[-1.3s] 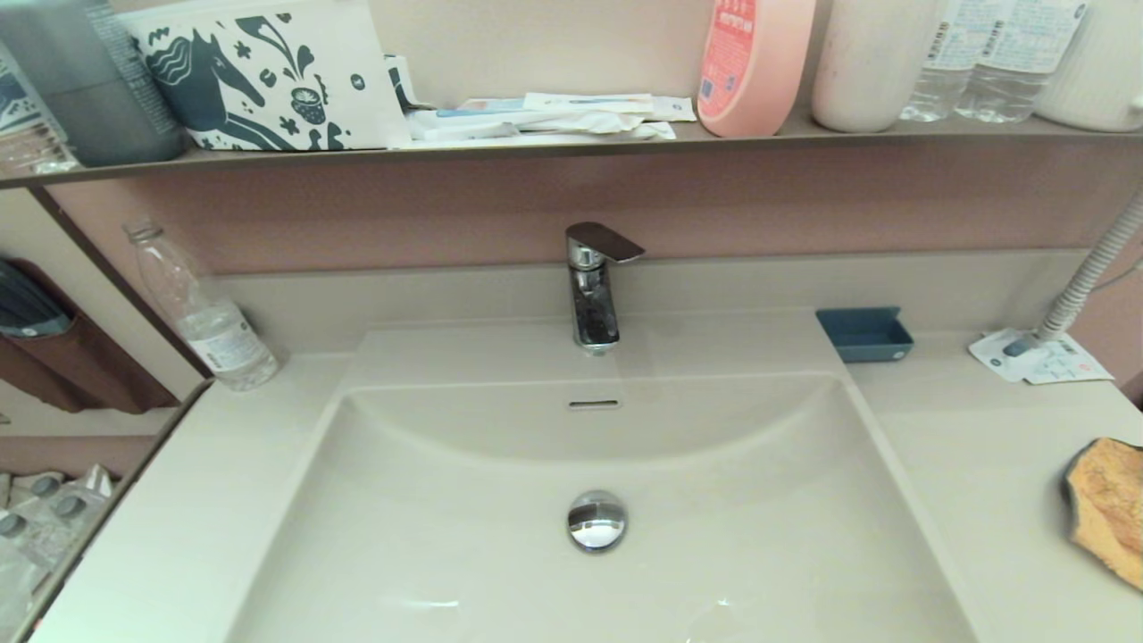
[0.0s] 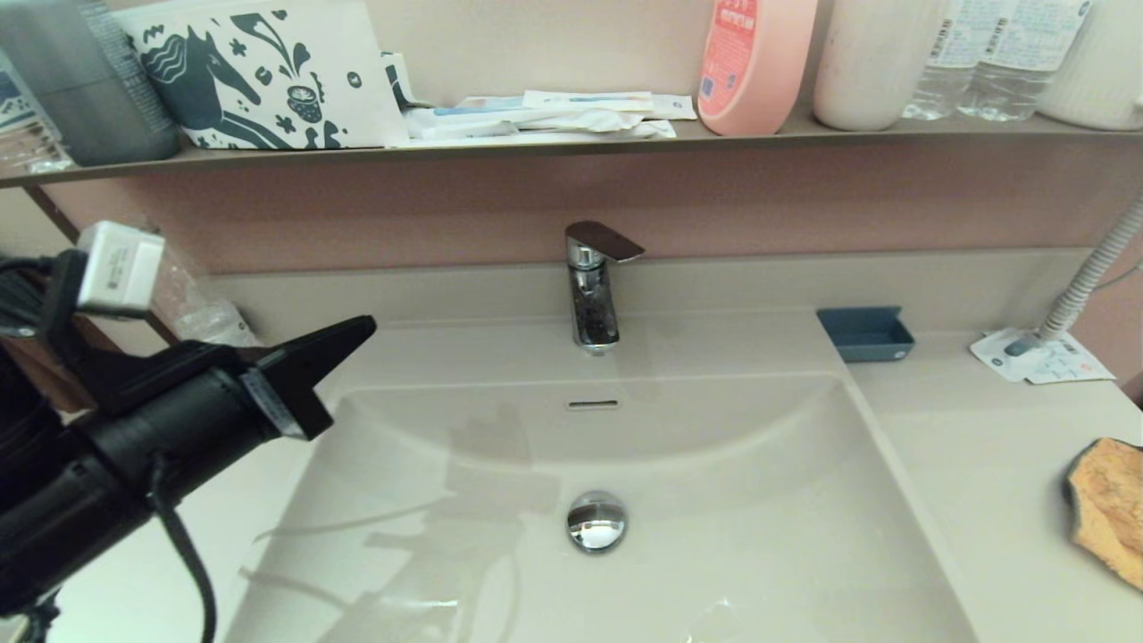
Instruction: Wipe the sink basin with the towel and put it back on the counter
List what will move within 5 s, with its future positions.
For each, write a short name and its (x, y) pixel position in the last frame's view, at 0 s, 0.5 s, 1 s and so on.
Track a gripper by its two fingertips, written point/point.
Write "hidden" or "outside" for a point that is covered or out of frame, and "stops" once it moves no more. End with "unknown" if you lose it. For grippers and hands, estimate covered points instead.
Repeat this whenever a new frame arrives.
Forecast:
robot's left gripper: (377, 328)/(378, 328) (507, 292)/(508, 292) (606, 298)/(608, 298) (648, 270)/(649, 270) (653, 250)/(655, 250) (632, 218)/(634, 218) (623, 225)/(625, 224) (634, 204)/(636, 204) (651, 200)/(653, 199) (663, 223)/(665, 223) (660, 238)/(662, 238)

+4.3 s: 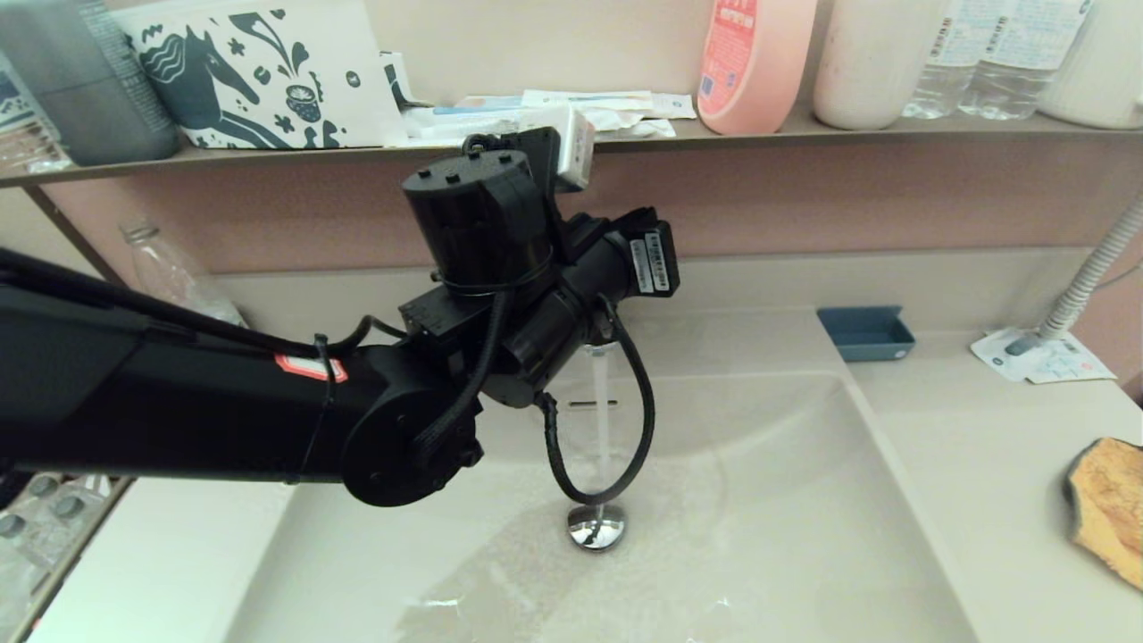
robot's left gripper: (660, 213)/(662, 213) (661, 239)/(663, 239) (671, 226)/(673, 226) (657, 216)/(659, 217) (637, 235)/(639, 235) (636, 243)/(638, 243) (554, 255)/(556, 256) (335, 267)/(337, 267) outside outside outside

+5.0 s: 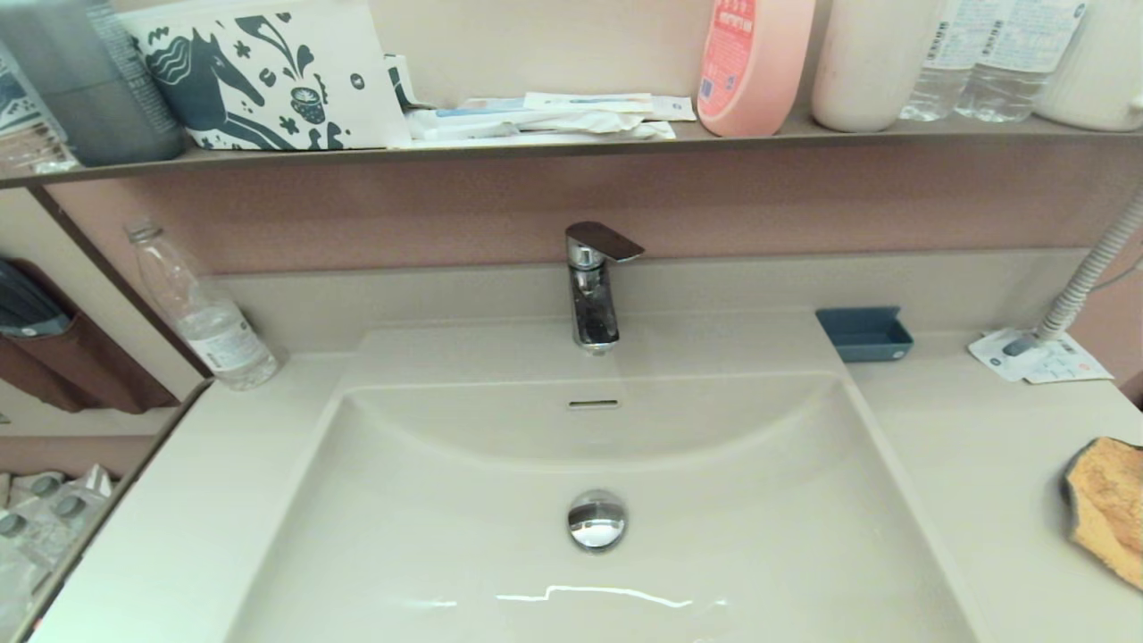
robot's right gripper: outside outside outside outside outside outside outside outside (1116, 477)/outside (1112, 477)/outside (1109, 492)/outside

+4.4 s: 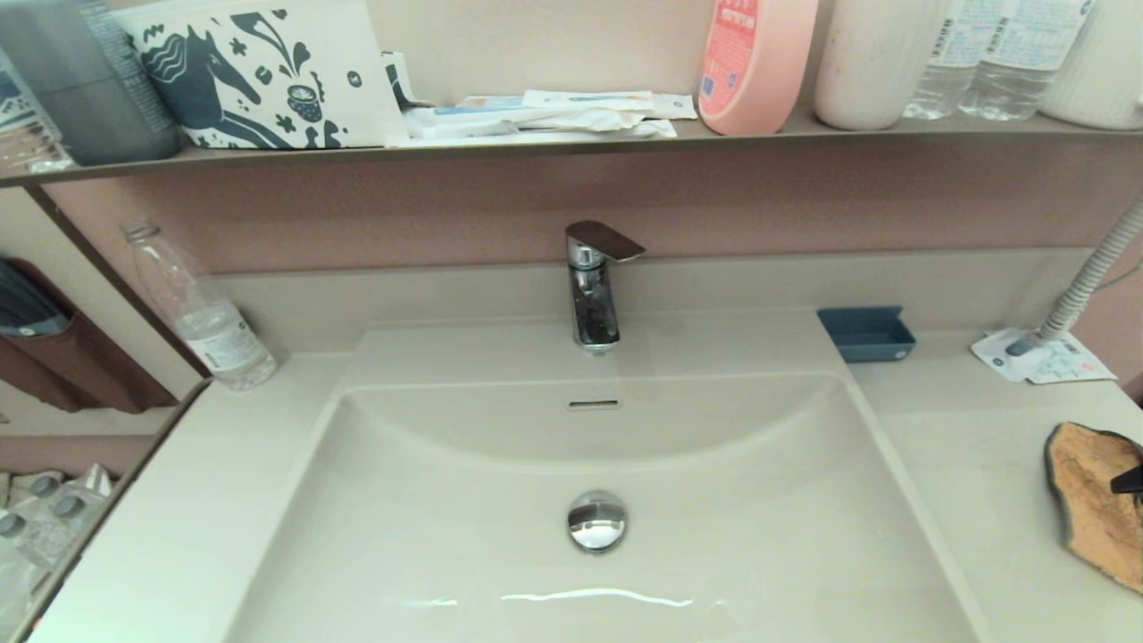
orange towel: (1111, 505) (1112, 506) (1112, 507) (1116, 509) (1122, 512) (1116, 479) (1065, 431) (928, 445) (804, 520) (762, 573) (729, 600)
robot's right gripper: (1111, 477)/outside (1106, 489)/outside (1112, 513)/outside (1141, 521)/outside outside outside (1110, 398)/(1113, 399) (956, 395)/(960, 397) (799, 485)/(802, 486) (758, 549)/(761, 549) (731, 595)/(734, 595)

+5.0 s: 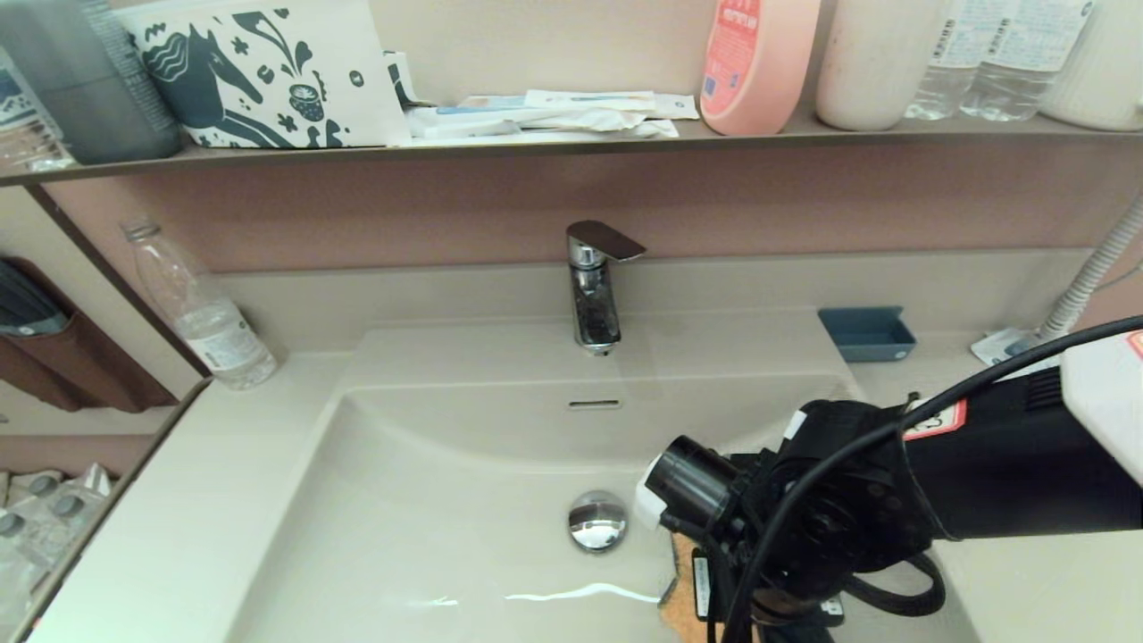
orange towel: (729, 600) (658, 604) (587, 608) (520, 602) (487, 555) (493, 517) (537, 499) (606, 487) (674, 482) (723, 513) (731, 568)
robot's right gripper: (731, 595)/(734, 595) (659, 631)/(662, 631) (576, 619)/(579, 619) (502, 596)/(504, 595) (467, 546)/(470, 546) (497, 499)/(500, 499) (556, 487)/(558, 487) (630, 484)/(632, 485) (695, 485)/(698, 485) (767, 556)/(770, 555) (753, 614)/(756, 614)

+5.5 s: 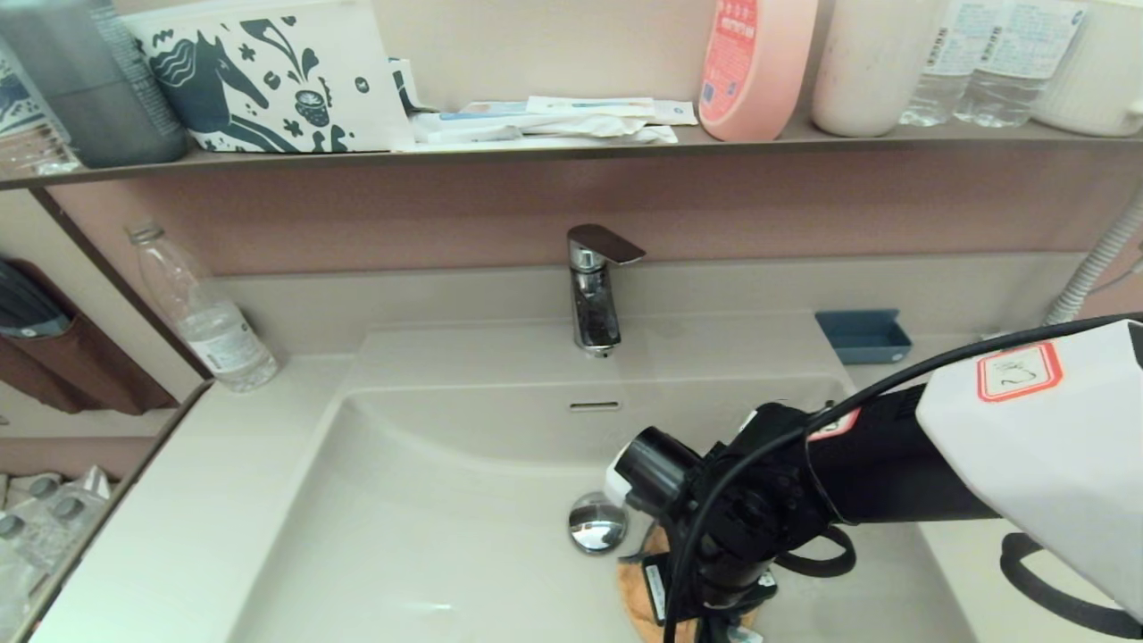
orange towel: (686, 591) (598, 589) (511, 572) (535, 534) (594, 491) (679, 488) (732, 496) (785, 503) (796, 510) (692, 515) (592, 519)
robot's right gripper: (694, 628)/(697, 627) (591, 618)/(594, 617) (515, 587)/(518, 587) (549, 522)/(551, 521) (637, 509)/(639, 508) (707, 528)/(710, 527) (766, 558)/(768, 558) (829, 538)/(832, 538) (815, 475)/(818, 475) (718, 473)/(721, 473) (565, 486)/(568, 485)

